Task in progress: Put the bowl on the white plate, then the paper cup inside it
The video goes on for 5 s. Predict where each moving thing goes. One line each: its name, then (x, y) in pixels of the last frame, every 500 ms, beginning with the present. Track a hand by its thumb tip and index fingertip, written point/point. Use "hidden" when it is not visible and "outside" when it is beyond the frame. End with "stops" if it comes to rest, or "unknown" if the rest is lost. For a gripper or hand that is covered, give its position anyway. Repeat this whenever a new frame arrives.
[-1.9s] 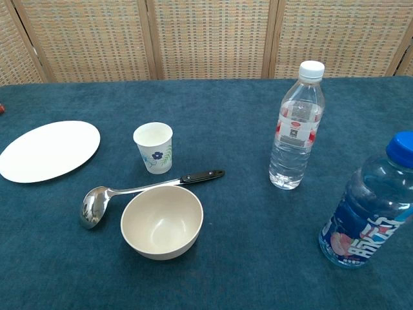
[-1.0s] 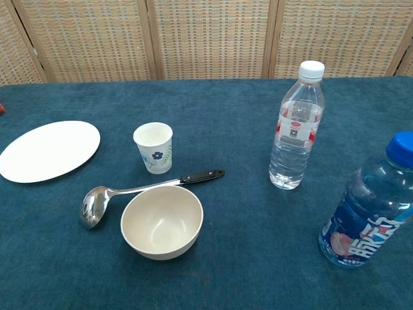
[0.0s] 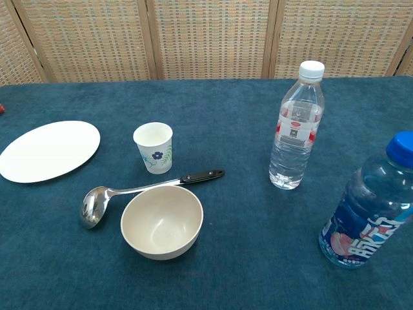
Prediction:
beige bowl: (162, 223) (162, 223) (162, 223) (162, 223) (162, 223) (162, 223) (162, 223) (167, 219) (161, 208) (129, 158) (64, 114)
silver and black robot hand: outside (0, 216)/(32, 134) (15, 227)/(68, 164) (59, 227)/(98, 185) (92, 232)/(119, 204) (106, 240)/(127, 217) (119, 243)/(138, 223) (134, 237)/(138, 229) (133, 228)/(132, 225) (103, 184)/(103, 178) (44, 137)/(43, 131)

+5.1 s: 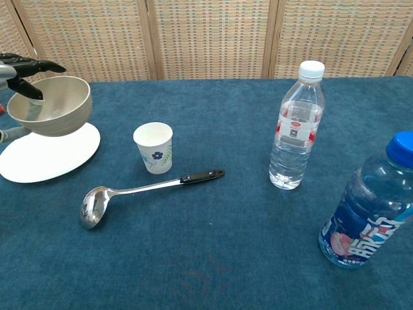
beige bowl: (50, 106) (32, 117) (35, 123) (37, 133) (37, 138) (37, 138) (37, 138) (37, 138) (37, 138) (37, 138) hidden
silver and black robot hand: (31, 129)/(30, 122) (16, 137)/(15, 129) (23, 139)/(23, 131) (26, 149)/(27, 140) (25, 166)/(42, 136) (24, 138)/(47, 98) (50, 110)/(75, 72) (114, 136)/(132, 113) (139, 145)/(152, 132) (135, 148)/(146, 138) (142, 155)/(152, 146)

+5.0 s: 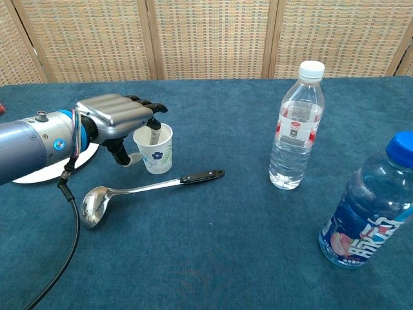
white floral paper cup: (154, 148) (148, 144) (105, 105) (12, 87) (4, 108) (15, 118) (30, 123) (36, 126) (36, 132) stops
silver and black robot hand: (142, 155)/(152, 146) (140, 149)/(141, 143) (92, 111)/(94, 103) (0, 92)/(0, 79) (0, 114)/(0, 102) (4, 124)/(5, 114) (17, 128)/(19, 119) (26, 130)/(34, 112) (27, 134)/(46, 101) (3, 104)/(22, 27) outside

